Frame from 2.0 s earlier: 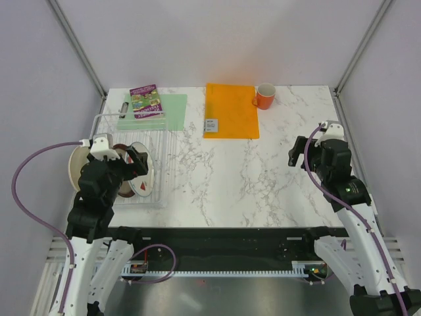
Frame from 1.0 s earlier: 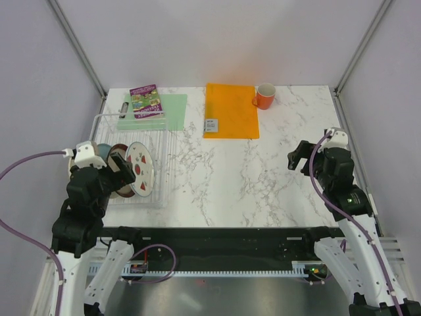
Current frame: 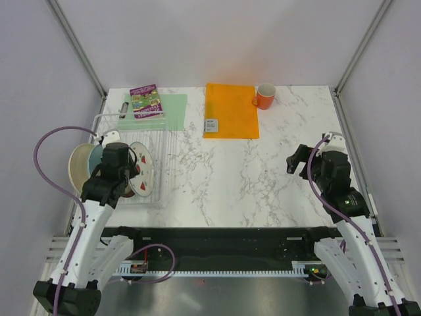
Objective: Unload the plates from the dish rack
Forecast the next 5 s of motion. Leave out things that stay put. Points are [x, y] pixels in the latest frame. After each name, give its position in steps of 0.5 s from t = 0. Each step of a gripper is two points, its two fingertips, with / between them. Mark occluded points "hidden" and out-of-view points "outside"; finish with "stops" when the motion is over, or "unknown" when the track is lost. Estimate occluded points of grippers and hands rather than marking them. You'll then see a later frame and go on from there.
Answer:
white watermelon-pattern plate: [140, 169] [140, 168] [135, 159] [137, 135] [184, 151] [209, 151] [221, 155] [231, 159] [253, 158] [260, 165] [256, 167]
robot's left gripper: [123, 168]/[131, 165] [127, 168]/[129, 168] [123, 158]/[124, 158] [123, 135]/[124, 135] [174, 152]/[175, 151] [194, 148]/[195, 148] [209, 154]/[210, 154] [204, 154]/[213, 155] [151, 151]/[171, 151] [129, 156]/[151, 153] [128, 157]/[150, 153]
robot's right gripper: [288, 158]/[311, 163] [286, 159]/[308, 163] [285, 161]/[307, 165] [282, 161]/[303, 165] [265, 152]/[281, 153] [256, 154]/[266, 155] [244, 159]/[251, 159] [247, 161]/[247, 161] [272, 161]/[274, 162] [277, 168]/[278, 168] [271, 170]/[272, 171]

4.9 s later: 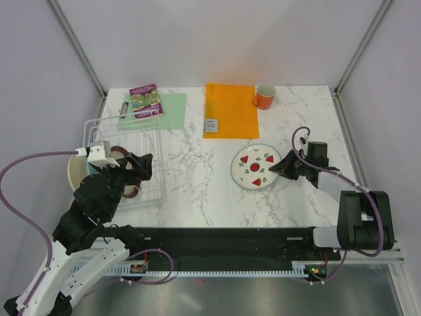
dark red-rimmed plate: [122, 172] [122, 172] [122, 172] [122, 172] [122, 172] [122, 172] [122, 172] [123, 171] [124, 169] [125, 163] [155, 150]
robot's left gripper: [128, 157]/[151, 154] [128, 157]/[150, 153] [117, 162]/[141, 155] [107, 175]/[129, 164] [104, 176]/[125, 164] [105, 171]/[125, 159] [104, 171]/[121, 160] [103, 170]/[112, 164] [110, 165]/[111, 165] [105, 160]/[106, 160] [135, 147]/[137, 147]
robot's right gripper: [272, 170]/[273, 171] [275, 169]/[287, 175] [289, 160]/[305, 166] [286, 165]/[303, 171] [285, 166]/[301, 171] [284, 166]/[300, 171] [283, 167]/[299, 172] [282, 167]/[298, 172] [282, 167]/[298, 172] [282, 167]/[298, 172] [277, 166]/[292, 169]

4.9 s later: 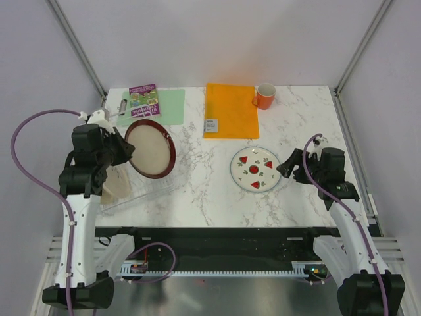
dark red-rimmed plate: [150, 149] [191, 158] [216, 164] [220, 164] [243, 162] [257, 162] [255, 165] [253, 169] stops
robot's left gripper: [130, 148]/[131, 147] [167, 151]/[168, 151] [198, 157]/[199, 157] [202, 155]/[203, 155] [169, 152]/[188, 151] [134, 152]/[157, 150] [127, 156]/[152, 153] [127, 156]/[152, 154] [117, 162]/[143, 158] [99, 170]/[124, 160] [91, 176]/[114, 164]
robot's right gripper: [278, 167]/[293, 171] [260, 160]/[272, 160] [239, 164]/[249, 163] [238, 167]/[239, 167] [262, 167]/[263, 167] [278, 163]/[280, 164] [269, 170]/[271, 171] [263, 174]/[274, 180] [270, 174]/[285, 179] [273, 172]/[290, 175] [272, 172]/[288, 176]

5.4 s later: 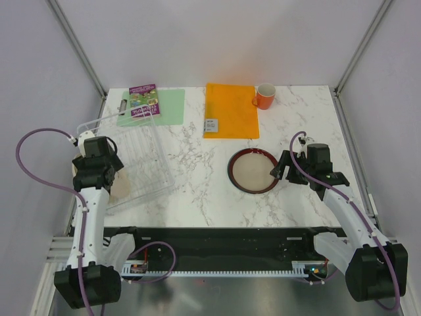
blue and cream plate: [111, 173] [111, 172] [109, 169] [111, 158] [134, 151] [185, 158] [221, 167] [229, 166] [231, 169] [244, 168] [256, 164]
robot's left gripper: [94, 175]/[111, 164] [102, 169]/[105, 168] [101, 166]/[103, 165] [86, 154]/[89, 152] [121, 147]/[123, 146] [167, 151]/[169, 150] [205, 159]/[206, 159] [210, 157]/[211, 157] [202, 161]/[214, 161] [179, 154]/[197, 153] [128, 151]/[152, 146]
robot's right gripper: [271, 172]/[288, 176] [271, 173]/[287, 176] [271, 172]/[287, 176] [270, 173]/[286, 176] [269, 172]/[284, 175] [256, 163]/[269, 164] [244, 162]/[255, 162] [249, 162]/[249, 162] [251, 164]/[251, 163] [271, 160]/[271, 160] [277, 159]/[278, 160]

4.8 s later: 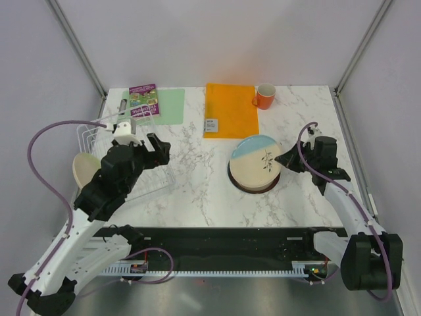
green and cream plate: [94, 178] [94, 178] [94, 178] [94, 178] [94, 178] [94, 178] [94, 178] [94, 178] [94, 178] [94, 178] [98, 171]
robot's left gripper: [146, 147]/[169, 144] [122, 155]/[148, 151] [117, 158]/[143, 153] [111, 160]/[138, 154] [106, 164]/[133, 158] [95, 167]/[121, 158] [82, 174]/[104, 160] [68, 176]/[89, 159] [71, 187]/[91, 171] [78, 180]/[86, 174] [88, 170]/[89, 170]
robot's right gripper: [278, 159]/[278, 159] [278, 164]/[278, 165] [270, 166]/[278, 171] [268, 170]/[280, 175] [265, 172]/[277, 176] [279, 160]/[296, 164] [278, 163]/[296, 167] [274, 166]/[291, 170] [272, 167]/[288, 171] stops

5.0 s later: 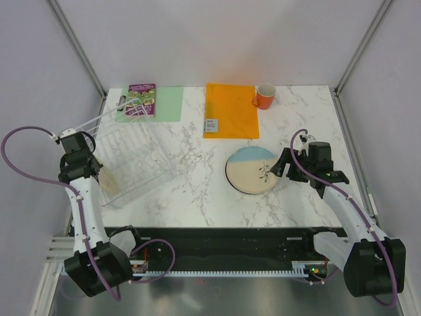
green and cream plate: [98, 171] [106, 169] [120, 139] [154, 141] [203, 158] [218, 162] [223, 159] [222, 157] [239, 159] [254, 161] [254, 165]
white wire dish rack: [124, 154] [131, 152] [141, 151] stops
robot's left gripper: [88, 170]/[89, 170] [95, 166]/[97, 165] [100, 141]/[102, 140] [131, 141]/[133, 140] [180, 150]/[182, 150] [200, 155]/[202, 155] [204, 151]/[206, 151] [202, 149]/[203, 148] [193, 152]/[205, 151] [166, 149]/[182, 148] [154, 152]/[171, 151]
robot's right gripper: [272, 169]/[288, 173] [272, 170]/[288, 173] [272, 170]/[288, 173] [273, 157]/[290, 159] [253, 156]/[267, 156] [242, 160]/[256, 159] [238, 159]/[250, 159] [244, 158]/[245, 158] [253, 158]/[253, 158] [278, 161]/[279, 161] [275, 164]/[276, 164]

